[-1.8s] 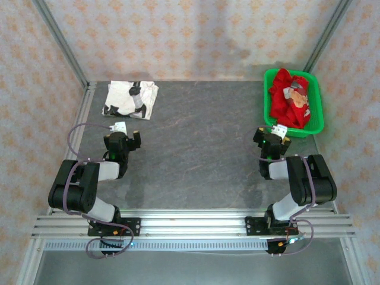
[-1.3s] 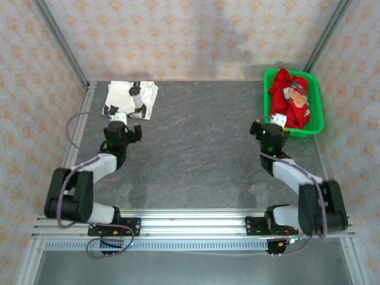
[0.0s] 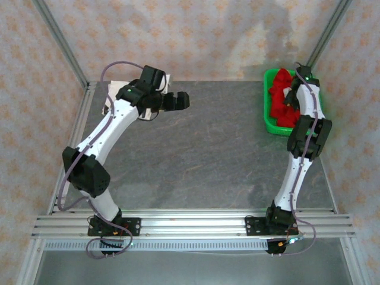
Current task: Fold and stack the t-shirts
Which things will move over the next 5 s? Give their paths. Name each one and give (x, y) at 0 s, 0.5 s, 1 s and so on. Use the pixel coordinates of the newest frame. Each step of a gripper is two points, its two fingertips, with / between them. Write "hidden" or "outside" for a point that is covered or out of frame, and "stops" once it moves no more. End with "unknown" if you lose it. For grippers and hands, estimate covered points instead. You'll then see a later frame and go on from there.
red t-shirt with bear print: (289, 100) (289, 99) (268, 62) (243, 86) (217, 111) (202, 126) (202, 126) (202, 126) (202, 126) (203, 126) (200, 118)
robot's left gripper: (166, 105)/(186, 103) (158, 101)/(179, 98) (153, 85)/(173, 80) (108, 65)/(132, 57) (109, 107)/(132, 100) (142, 134)/(162, 128) (161, 121)/(174, 115) (170, 112)/(180, 107) (177, 113)/(187, 108) (178, 115)/(185, 111) (181, 109)/(181, 109)
robot's right gripper: (291, 105)/(305, 111) (296, 98)/(296, 98) (273, 29)/(273, 29) outside (210, 108)/(210, 108) (222, 108)/(231, 117) (217, 149)/(232, 155) (213, 167)/(222, 170) (220, 168)/(221, 169) (225, 163)/(225, 163) (232, 163)/(232, 163)

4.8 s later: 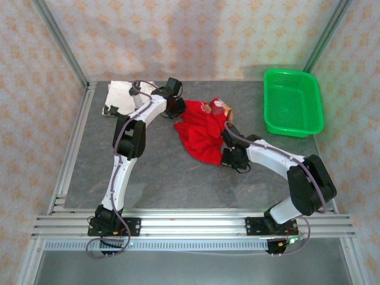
red t-shirt with bear print: (203, 126) (195, 106) (187, 85) (177, 84) (167, 87) (168, 84) (177, 79) (199, 85) (205, 82) (216, 97) (192, 117)
robot's left gripper: (181, 113)/(182, 112) (174, 89)/(174, 89) (144, 57)/(144, 57) (98, 35)/(98, 35) (80, 21)/(80, 21) (60, 4)/(60, 4) (65, 6)/(65, 6) (98, 28)/(98, 28) (87, 36)/(87, 36) (99, 36)/(99, 36) (133, 73)/(134, 73)
robot's right gripper: (229, 164)/(229, 164) (240, 156)/(240, 156) (263, 108)/(263, 108) (264, 79)/(264, 79) (259, 65)/(259, 65) (273, 47)/(273, 47) (301, 22)/(301, 22) (313, 5)/(313, 5) (329, 1)/(329, 1) outside (255, 37)/(255, 38)

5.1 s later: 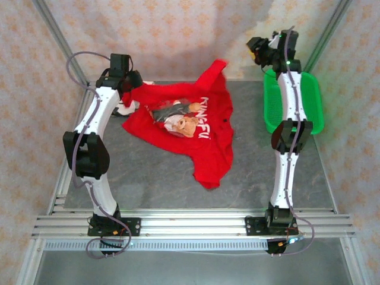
red t-shirt with bear print: (188, 121) (188, 125) (188, 126) (188, 126) (188, 126) (186, 126) (183, 129) stops
robot's left gripper: (129, 80)/(136, 78) (108, 101)/(125, 89) (116, 138)/(125, 128) (120, 132)/(127, 124) (131, 121)/(131, 121) (113, 123)/(113, 123) (112, 151)/(112, 151) (107, 162)/(107, 162) (112, 162)/(112, 162) (114, 162)/(114, 162) (115, 163)/(115, 163)
robot's right gripper: (246, 43)/(249, 50) (220, 108)/(231, 116) (216, 159)/(228, 166) (217, 164)/(229, 170) (220, 160)/(231, 166) (223, 144)/(234, 150) (232, 141)/(234, 142) (231, 130)/(239, 135) (233, 158)/(241, 164) (225, 159)/(228, 161) (215, 158)/(217, 159)

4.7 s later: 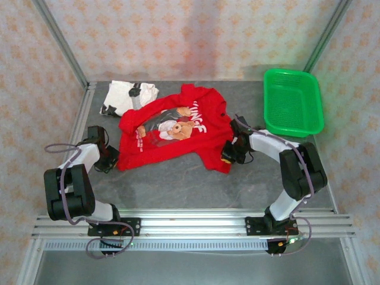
robot's left gripper: (115, 163)/(115, 163) (115, 165)/(115, 165) (110, 166)/(118, 155) (115, 166)/(121, 156) (118, 159)/(118, 158) stops
robot's right gripper: (224, 160)/(224, 160) (206, 163)/(214, 165) (222, 163)/(233, 169) (219, 168)/(224, 172) (224, 170)/(224, 170) (232, 166)/(237, 170) (221, 167)/(226, 171) (227, 170)/(227, 170) (246, 179)/(246, 179) (247, 177)/(252, 184) (237, 181)/(242, 186)

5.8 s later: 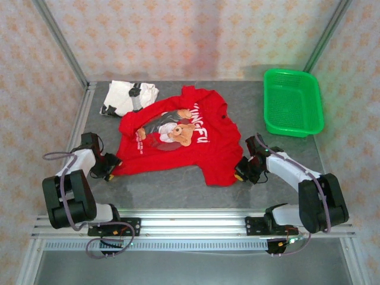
red t-shirt with bear print: (185, 136) (184, 136) (184, 136) (184, 137) (184, 137) (184, 136) (184, 135) (181, 123) (172, 122) (165, 133) (175, 141)
robot's left gripper: (112, 175)/(119, 165) (104, 186)/(111, 171) (106, 187)/(110, 174) (107, 187)/(110, 175) (109, 182)/(112, 171) (110, 181)/(112, 175) (112, 167)/(112, 167) (99, 117)/(99, 117) (75, 71)/(75, 71) (47, 61)/(47, 61) (36, 63)/(36, 63)
robot's right gripper: (237, 176)/(238, 176) (237, 177)/(238, 177) (237, 177)/(237, 177) (236, 178)/(236, 178) (234, 177)/(234, 177) (234, 177)/(235, 177) (237, 173)/(237, 173) (247, 135)/(247, 135) (267, 105)/(267, 105) (294, 96)/(294, 96) (324, 85)/(324, 85)

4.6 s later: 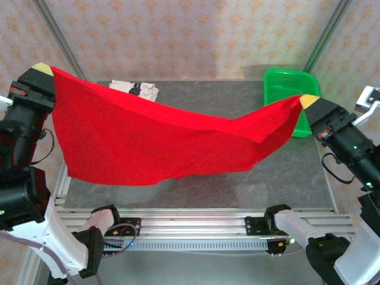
red t-shirt with bear print: (164, 136) (178, 142) (175, 132) (177, 109) (177, 121) (172, 149) (180, 145) (188, 141) (192, 138) stops
robot's left gripper: (43, 64)/(43, 64) (36, 62)/(36, 62) (61, 63)/(61, 63) (48, 56)/(48, 56) (16, 66)/(16, 66) (41, 53)/(41, 53) (105, 56)/(107, 55) (96, 68)/(111, 53) (90, 132)/(106, 114) (106, 170)/(120, 156) (110, 165)/(120, 154)
robot's right gripper: (301, 95)/(301, 95) (322, 82)/(322, 82) (279, 56)/(279, 56) (287, 50)/(287, 50) (330, 57)/(330, 57) (302, 31)/(302, 31) (252, 41)/(253, 42) (242, 53)/(254, 65) (244, 141)/(253, 153) (231, 180)/(241, 191) (218, 200)/(228, 208)

